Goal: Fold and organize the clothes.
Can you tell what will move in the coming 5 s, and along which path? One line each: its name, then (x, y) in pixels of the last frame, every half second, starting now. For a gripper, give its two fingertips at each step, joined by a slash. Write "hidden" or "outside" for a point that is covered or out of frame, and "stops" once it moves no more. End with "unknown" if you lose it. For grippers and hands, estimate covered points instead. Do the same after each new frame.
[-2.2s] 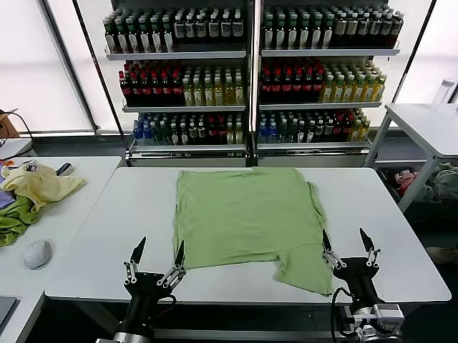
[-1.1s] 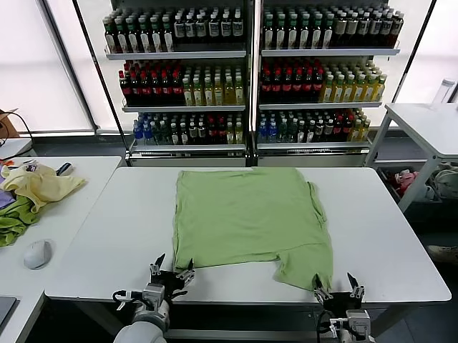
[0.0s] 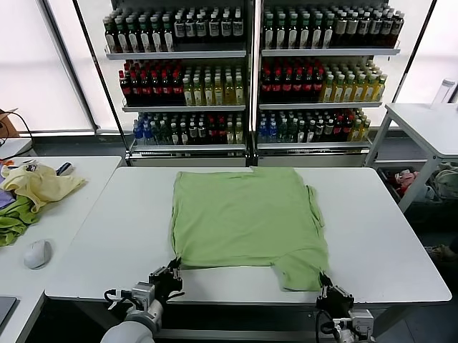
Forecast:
green shirt: (250, 223) (248, 214) (247, 206) (246, 203) (245, 202) (245, 202) (247, 203) (247, 207) (248, 211) (245, 233) (243, 246)
robot's left gripper: (177, 263)/(180, 263) (178, 243)/(181, 244) (182, 228)/(184, 229) (183, 216)/(186, 216) (181, 212)/(187, 214) (166, 215)/(187, 221) (172, 221)/(192, 227) (177, 225)/(182, 226) (175, 234)/(177, 234) (169, 265)/(170, 265) (145, 268)/(157, 272)
robot's right gripper: (325, 270)/(323, 270) (329, 244)/(326, 244) (327, 217)/(325, 218) (318, 202)/(316, 202) (310, 199)/(304, 201) (327, 208)/(306, 211) (328, 223)/(308, 225) (318, 225)/(312, 226) (320, 239)/(318, 239) (327, 268)/(323, 269) (345, 254)/(324, 258)

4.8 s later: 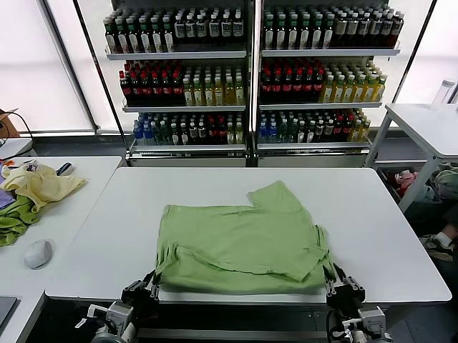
green shirt: (243, 246) (243, 246) (242, 246) (242, 247) (242, 247) (242, 247) (243, 247) (243, 248) (243, 254) (243, 261) (243, 261)
robot's left gripper: (156, 274)/(160, 275) (138, 253)/(160, 260) (147, 223)/(174, 229) (157, 208)/(181, 212) (161, 207)/(182, 210) (169, 216)/(177, 217) (173, 216)/(174, 216) (170, 214)/(172, 214) (169, 223)/(170, 224) (171, 239)/(173, 239) (162, 237)/(178, 240)
robot's right gripper: (338, 265)/(325, 267) (341, 230)/(312, 234) (315, 195)/(290, 197) (304, 184)/(281, 186) (297, 194)/(279, 195) (291, 200)/(285, 201) (288, 195)/(286, 196) (294, 191)/(292, 191) (303, 207)/(301, 208) (312, 232)/(310, 232) (320, 238)/(304, 240)

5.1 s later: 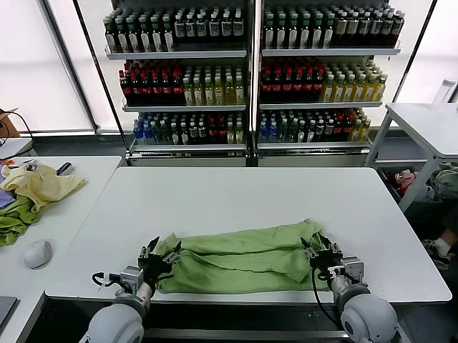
green shirt: (243, 261) (237, 260) (230, 259) (199, 253) (166, 245) (184, 247) (192, 249) stops
robot's left gripper: (159, 239)/(178, 243) (150, 250)/(174, 251) (160, 258)/(166, 257) (132, 244)/(134, 244) (93, 210)/(96, 210) (162, 211)/(164, 210) (208, 224)/(210, 224) (213, 228)/(226, 227) (167, 223)/(191, 221) (146, 234)/(170, 232) (151, 244)/(172, 242)
robot's right gripper: (322, 238)/(303, 241) (327, 239)/(300, 243) (329, 237)/(302, 241) (331, 232)/(304, 235) stops

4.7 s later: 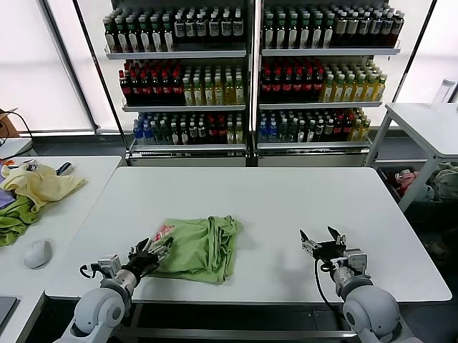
green shirt: (192, 249) (192, 249) (192, 249) (164, 241) (109, 222) (151, 221) (201, 228) (207, 231) (208, 232) (210, 231) (222, 225)
robot's left gripper: (146, 239)/(170, 238) (158, 243)/(172, 241) (166, 241)/(168, 240) (151, 232)/(152, 231) (83, 195)/(84, 193) (145, 200)/(147, 200) (228, 214)/(231, 214) (230, 215)/(248, 218) (164, 213)/(190, 213) (144, 218)/(171, 216) (141, 220)/(168, 219)
robot's right gripper: (331, 230)/(303, 233) (332, 230)/(305, 233) (334, 230)/(306, 233) (336, 229)/(308, 232) (333, 227)/(305, 229) (334, 227)/(306, 230) (337, 226)/(309, 228) (319, 223)/(292, 224) (274, 220)/(249, 219) (254, 227)/(237, 227) (257, 225)/(253, 225)

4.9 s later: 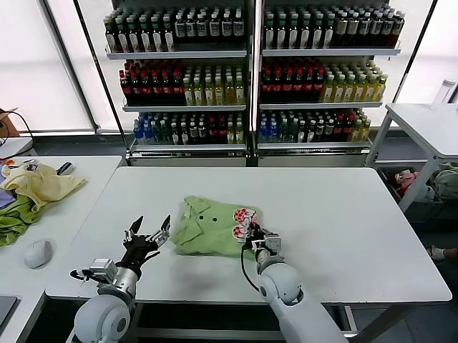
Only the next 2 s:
green shirt: (218, 227) (239, 218) (253, 213) stops
robot's left gripper: (141, 220)/(168, 218) (144, 220)/(171, 220) (149, 220)/(176, 221) (152, 220)/(181, 222) (152, 223)/(182, 225)
robot's right gripper: (254, 226)/(249, 227) (276, 211)/(274, 211) (295, 195)/(285, 198) (324, 206)/(298, 211) (341, 222)/(311, 226)

